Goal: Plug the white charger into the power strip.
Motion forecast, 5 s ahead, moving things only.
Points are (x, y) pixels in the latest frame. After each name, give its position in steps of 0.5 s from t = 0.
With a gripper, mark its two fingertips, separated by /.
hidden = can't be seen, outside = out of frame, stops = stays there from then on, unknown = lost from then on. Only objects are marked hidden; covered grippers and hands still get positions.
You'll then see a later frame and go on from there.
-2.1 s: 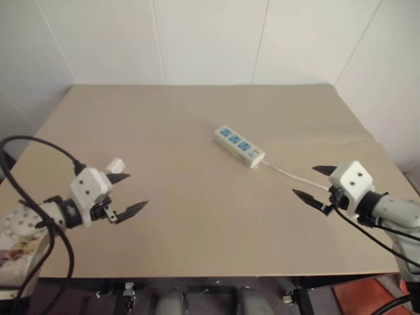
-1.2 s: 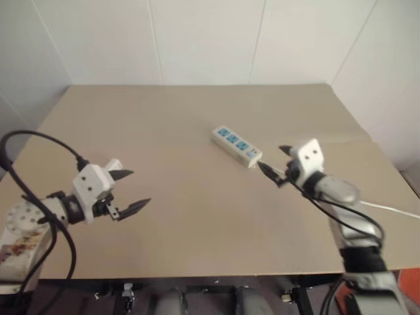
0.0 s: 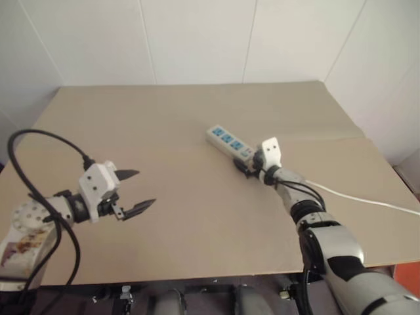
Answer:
white power strip with blue sockets: (232, 146) (227, 148) (227, 177) (226, 184) (225, 184) (225, 183) (227, 183) (228, 183) (229, 182) (226, 179) (224, 178)
left gripper: (140, 172)/(157, 199) (139, 174)/(156, 201) (147, 168)/(164, 196) (157, 170)/(171, 199) (158, 171)/(172, 200) (157, 170)/(170, 200) stops
right gripper: (252, 151)/(233, 159) (248, 156)/(229, 163) (252, 178)/(236, 194) (247, 180)/(233, 199) (241, 175)/(231, 193) (241, 175)/(231, 193) (246, 174)/(235, 193) (253, 174)/(241, 191) (253, 173)/(241, 190) (247, 174)/(234, 190) (243, 174)/(230, 190)

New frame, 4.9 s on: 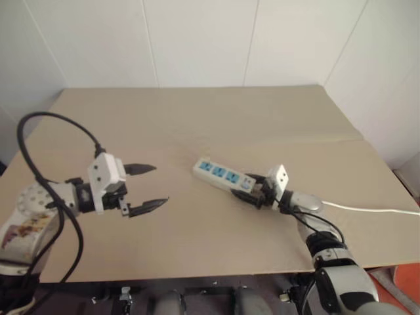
white power strip with blue sockets: (224, 177) (218, 184) (204, 204) (202, 204) (203, 202) (203, 204) stops
white charger: hidden hidden (108, 170) (106, 171) (106, 171) (107, 170) (110, 169) (120, 182) (129, 195) (135, 203) (134, 204)
left gripper: (157, 168)/(169, 198) (151, 161)/(163, 191) (125, 139)/(141, 162) (98, 137)/(117, 152) (98, 157)/(116, 169) (102, 165)/(119, 177) (105, 164)/(114, 177) (114, 176)/(120, 191) (124, 188)/(126, 206) (128, 192)/(127, 224) (134, 183)/(131, 213)
right gripper: (243, 174)/(230, 190) (238, 179)/(227, 197) (224, 192)/(219, 215) (222, 192)/(216, 215) (223, 192)/(216, 215) (225, 194)/(217, 218) (225, 196)/(217, 219) stops

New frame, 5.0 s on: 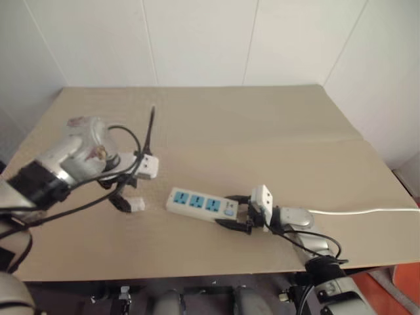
white power strip with blue sockets: (202, 206) (203, 206) (205, 208) (206, 209) (203, 209) (201, 209) (198, 210) (197, 210) (197, 212) (197, 215) (198, 217)
white charger: (134, 204) (135, 204) (136, 204) (141, 198) (172, 174) (203, 150) (230, 175) (222, 204) (215, 204) (211, 204) (208, 207)
left gripper: (134, 183)/(131, 213) (140, 186)/(136, 214) (144, 190)/(142, 215) (149, 191)/(150, 210) (180, 165)/(182, 180) (211, 138)/(214, 150) (238, 163)/(242, 175) (230, 194)/(232, 207) (224, 194)/(225, 208) (220, 194)/(220, 208) (217, 197)/(217, 210)

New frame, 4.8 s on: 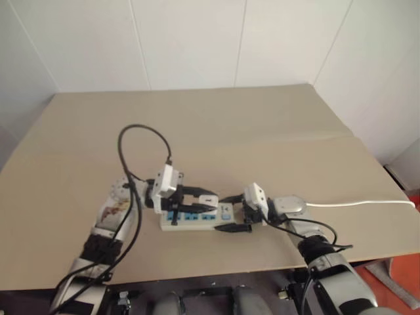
white charger: (208, 205) (207, 209) (212, 208) (212, 208) (210, 209) (210, 210) (210, 211) (210, 212) (209, 213) stops
left gripper: (218, 195)/(217, 209) (216, 200)/(216, 213) (221, 198)/(221, 210) (221, 199)/(221, 212) (219, 200)/(219, 212) (219, 201)/(219, 213) (219, 201)/(219, 214) (218, 202)/(219, 215) (217, 203)/(218, 216) (216, 204)/(217, 217) (212, 205)/(213, 229)

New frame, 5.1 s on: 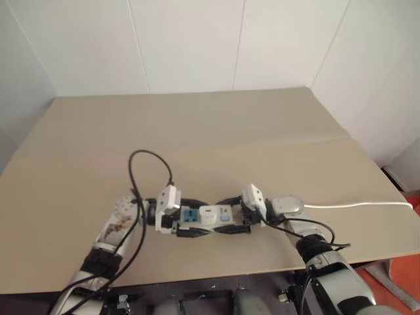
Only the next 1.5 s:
white power strip with blue sockets: (196, 219) (196, 219) (203, 219) (205, 219)
white charger: (208, 215) (208, 216) (215, 216) (218, 216)
left gripper: (211, 205)/(213, 232) (192, 188)/(190, 221) (164, 196)/(168, 225) (148, 200)/(157, 227)
right gripper: (216, 203)/(213, 230) (216, 204)/(213, 230) (246, 204)/(244, 230) (267, 204)/(264, 230)

